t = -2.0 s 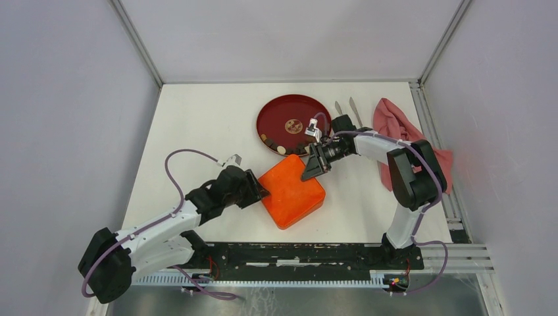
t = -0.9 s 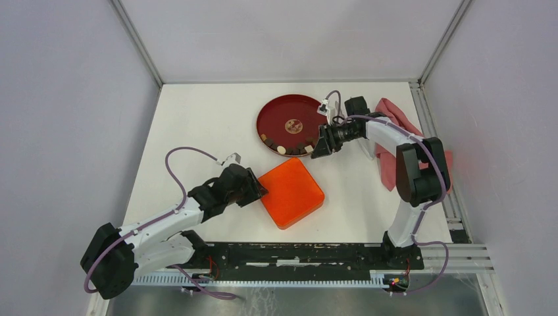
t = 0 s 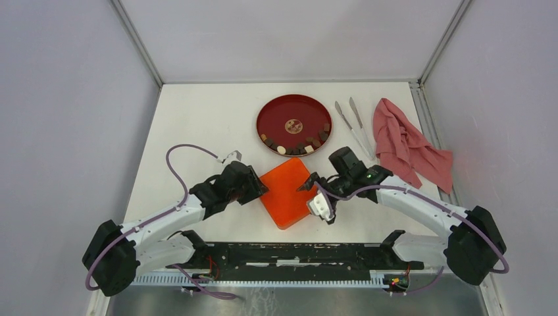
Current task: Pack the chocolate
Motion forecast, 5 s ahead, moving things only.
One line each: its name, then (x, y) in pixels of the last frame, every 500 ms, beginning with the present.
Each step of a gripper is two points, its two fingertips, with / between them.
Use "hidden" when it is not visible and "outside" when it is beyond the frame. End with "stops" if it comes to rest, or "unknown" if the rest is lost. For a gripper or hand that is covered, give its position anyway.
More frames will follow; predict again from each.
robot's left gripper: (257, 194)/(267, 189) (258, 193)/(268, 188) (255, 194)/(266, 188) (256, 184)/(263, 181) (270, 187)/(274, 185) (269, 187)/(269, 187) (270, 185)/(270, 185) (270, 183)/(270, 183) (270, 181)/(270, 181) (260, 177)/(260, 177) (260, 173)/(260, 173)
robot's right gripper: (310, 213)/(296, 192) (303, 215)/(291, 195) (303, 214)/(292, 195) (303, 213)/(293, 195) (303, 213)/(294, 196) (303, 214)/(293, 196) (297, 173)/(296, 163) (295, 171)/(295, 170) stops

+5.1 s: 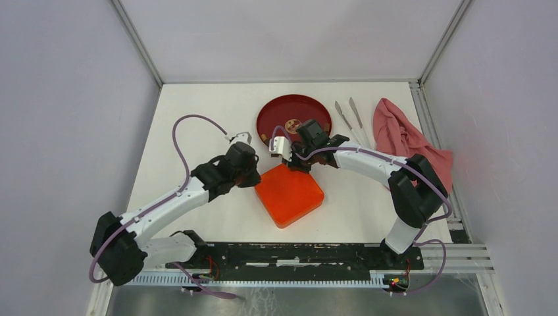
robot's left gripper: (259, 177)/(259, 177) (263, 179)/(263, 179) (263, 179)/(263, 179) (265, 179)/(265, 179) (259, 174)/(270, 173) (254, 169)/(254, 169) (268, 196)/(268, 196) (266, 198)/(267, 198) (246, 186)/(261, 178) (258, 188)/(269, 182) (267, 183)/(270, 182)
robot's right gripper: (292, 169)/(292, 169) (294, 169)/(294, 168) (294, 142)/(294, 142) (295, 157)/(295, 157) (300, 150)/(303, 135) (328, 191)/(328, 190) (323, 187)/(323, 185) (326, 164)/(328, 155) (293, 175)/(292, 166) (292, 176)/(292, 171) (285, 163)/(285, 162)

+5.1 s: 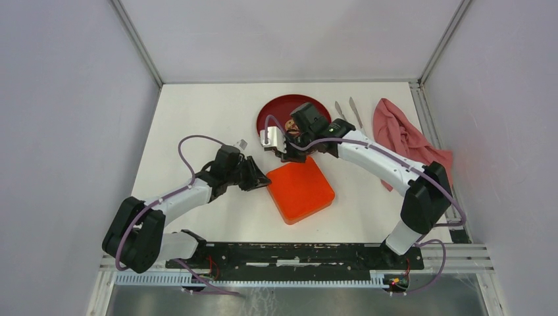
orange square lidded box: (300, 190) (300, 190) (300, 190) (300, 190) (301, 190) (298, 185) (294, 178) (292, 173) (303, 179) (307, 183) (310, 184)
dark red round plate with chocolates: (294, 125) (294, 125) (294, 125) (294, 125) (294, 125) (293, 121) (291, 117) stops
robot's left gripper: (267, 183)/(270, 182) (268, 182)/(270, 181) (262, 180)/(270, 177) (258, 168)/(264, 167) (263, 178)/(265, 178) (275, 199)/(277, 199) (247, 159)/(250, 158) (258, 159)/(258, 159) (277, 191)/(277, 191) (270, 193)/(270, 193) (280, 198)/(280, 198)
robot's right gripper: (282, 161)/(282, 160) (280, 172)/(280, 172) (288, 170)/(288, 161) (331, 173)/(334, 167) (335, 203)/(335, 203) (326, 175)/(327, 173) (331, 174)/(332, 170) (324, 187)/(324, 187) (330, 177)/(331, 175) (349, 162)/(351, 159) (330, 171)/(331, 170)

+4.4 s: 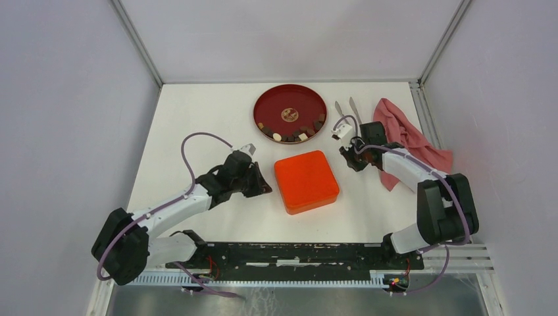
orange square lidded box: (307, 182) (310, 184) (312, 185) (311, 185) (311, 185) (312, 185) (313, 184) (314, 183) (316, 182) stops
robot's left gripper: (271, 189)/(271, 189) (279, 194)/(279, 194) (286, 202)/(286, 202) (281, 187)/(283, 186) (280, 199)/(287, 197) (290, 204)/(300, 200) (292, 202)/(298, 200) (295, 201)/(300, 199) stops
robot's right gripper: (348, 165)/(350, 163) (331, 169)/(332, 167) (338, 169)/(340, 166) (330, 180)/(327, 154) (315, 212)/(305, 188) (309, 216)/(303, 204) (302, 211)/(301, 209) (307, 216)/(301, 204) (302, 207)/(302, 207) (307, 189)/(307, 189) (311, 202)/(311, 202)

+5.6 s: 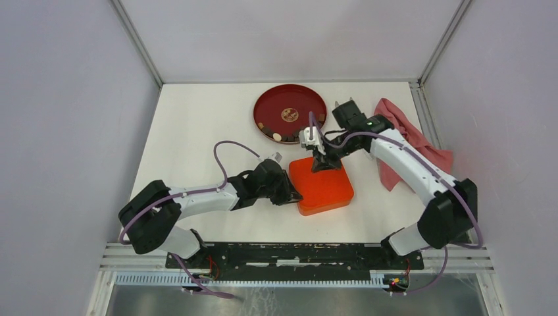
robot's left gripper: (299, 199)/(301, 198) (299, 200)/(301, 199) (299, 199)/(301, 199) (299, 200)/(301, 199) (295, 196)/(304, 193) (285, 201)/(289, 200) (288, 208)/(292, 207) (290, 206)/(294, 205) (291, 211)/(297, 212) (284, 213)/(291, 215) (298, 221)/(308, 222)
robot's right gripper: (311, 171)/(311, 171) (310, 209)/(310, 209) (308, 182)/(308, 182) (303, 212)/(303, 212) (321, 198)/(314, 177) (345, 200)/(346, 179) (354, 188)/(357, 179) (335, 163)/(338, 149) (327, 220)/(315, 198) (313, 219)/(305, 203) (310, 215)/(305, 205)

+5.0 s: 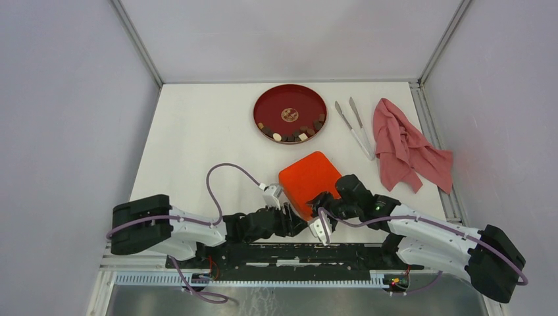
robot's left gripper: (298, 221)/(308, 223) (298, 217)/(306, 216) (291, 219)/(298, 217) (296, 217)/(302, 214) (297, 218)/(302, 214) (298, 218)/(302, 214) (301, 218)/(303, 216) (304, 215)/(306, 212) (295, 215)/(298, 213) (283, 198)/(285, 197) (287, 194)/(289, 193)
robot's right gripper: (310, 215)/(305, 205) (309, 215)/(306, 208) (306, 212)/(304, 208) (306, 215)/(303, 209) (306, 212)/(303, 206) (306, 211)/(304, 206) (304, 209)/(303, 206) (305, 206)/(304, 204) (308, 203)/(307, 199) (314, 193)/(312, 185) (320, 185)/(321, 179)

